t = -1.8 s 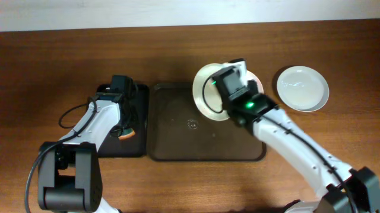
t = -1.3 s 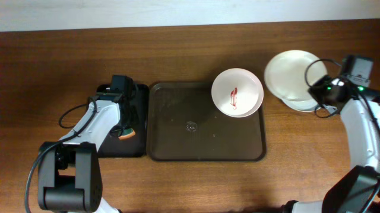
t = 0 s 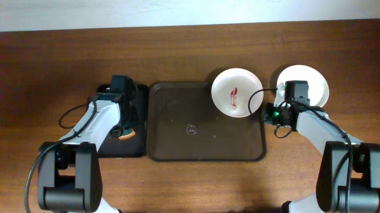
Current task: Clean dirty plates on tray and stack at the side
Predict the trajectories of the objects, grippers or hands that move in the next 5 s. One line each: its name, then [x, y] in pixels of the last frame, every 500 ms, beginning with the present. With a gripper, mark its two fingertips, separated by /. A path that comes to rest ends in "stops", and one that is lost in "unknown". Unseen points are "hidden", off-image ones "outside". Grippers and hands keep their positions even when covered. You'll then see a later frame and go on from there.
pale pink plate: [237, 93] [225, 93] [222, 95] [219, 96] [217, 98] [195, 107] [190, 110] [188, 111] stops
green and orange sponge: [126, 128] [125, 128] [124, 128] [124, 128] [123, 128] [123, 128] [123, 124] [123, 119] [122, 115] hidden [115, 86]
large brown tray: [206, 121] [194, 122] stops
small black tray: [119, 121] [106, 122] stops
robot's left gripper: [122, 123]/[122, 123] [122, 124]/[122, 124] [122, 124]/[122, 124] [122, 124]/[122, 124] [122, 125]/[122, 125] [122, 125]/[122, 125] [122, 125]/[122, 125] [118, 113]/[118, 113] [117, 99]/[117, 99] [94, 81]/[94, 81] [101, 85]/[101, 85]
robot's right gripper: [266, 115]/[266, 115] [252, 116]/[254, 116] [252, 77]/[264, 76] [237, 87]/[244, 85] [239, 96]/[239, 96] [215, 112]/[221, 114] [215, 105]/[219, 105] [211, 113]/[211, 113] stops

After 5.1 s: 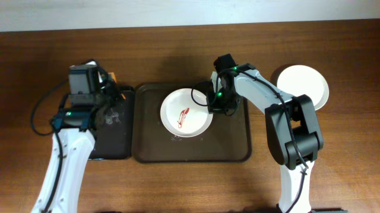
pale pink plate: [186, 112] [186, 113] [186, 113] [186, 115] [186, 117] [185, 118] [189, 114] [195, 106] [186, 111] [184, 118] [184, 117]
green and orange sponge: [115, 86] [152, 102] [183, 114] [187, 119] [180, 117] [171, 113] [159, 112] [146, 113] [153, 113] [175, 117] [178, 118]
robot's left gripper: [108, 88]/[108, 88] [138, 108]/[138, 108] [182, 113]/[182, 113] [179, 116]/[179, 116] [184, 111]/[184, 111] [169, 115]/[169, 115] [153, 102]/[153, 102] [138, 109]/[138, 109] [151, 109]/[151, 109] [177, 118]/[177, 118] [174, 113]/[174, 113]
robot's right gripper: [210, 113]/[210, 113] [210, 114]/[210, 114] [210, 114]/[210, 114] [210, 116]/[210, 116] [210, 117]/[210, 117] [208, 118]/[208, 118] [217, 111]/[217, 111] [222, 94]/[222, 94] [211, 114]/[211, 114] [209, 119]/[209, 119] [210, 119]/[210, 119]

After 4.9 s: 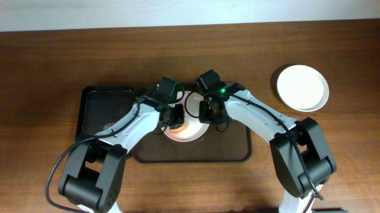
pale pink plate: [184, 117] [185, 118] [185, 119] [195, 107] [206, 92] [214, 84] [240, 81] [310, 74] [303, 88] stops
green and orange sponge: [178, 120] [179, 111] [171, 111] [139, 112] [119, 115] stops
robot's left gripper: [175, 117]/[175, 117] [178, 107]/[178, 107] [167, 104]/[167, 104] [134, 109]/[134, 109] [113, 110]/[113, 110] [102, 115]/[124, 115] [100, 103]/[130, 100] [102, 104]/[131, 101] [102, 103]/[131, 100] [101, 145]/[131, 138] [88, 148]/[122, 141]
robot's right gripper: [210, 119]/[210, 119] [210, 119]/[210, 119] [210, 120]/[210, 120] [216, 111]/[216, 111] [230, 77]/[230, 77] [231, 75]/[232, 75] [265, 79]/[265, 79] [337, 87]/[337, 88] [283, 82]/[299, 92] [250, 117]/[278, 119] [277, 136]/[313, 134]

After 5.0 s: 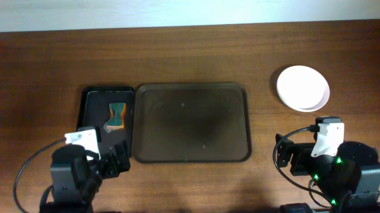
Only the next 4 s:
robot's left gripper: [88, 148]/[122, 141] [88, 148]/[122, 142] [88, 148]/[122, 142] [88, 148]/[122, 142] [88, 148]/[122, 142] [88, 130]/[121, 128] [98, 134]/[131, 136] stops
robot's right gripper: [277, 136]/[313, 134] [279, 136]/[315, 134] [268, 125]/[301, 120] [257, 133]/[288, 126] stops

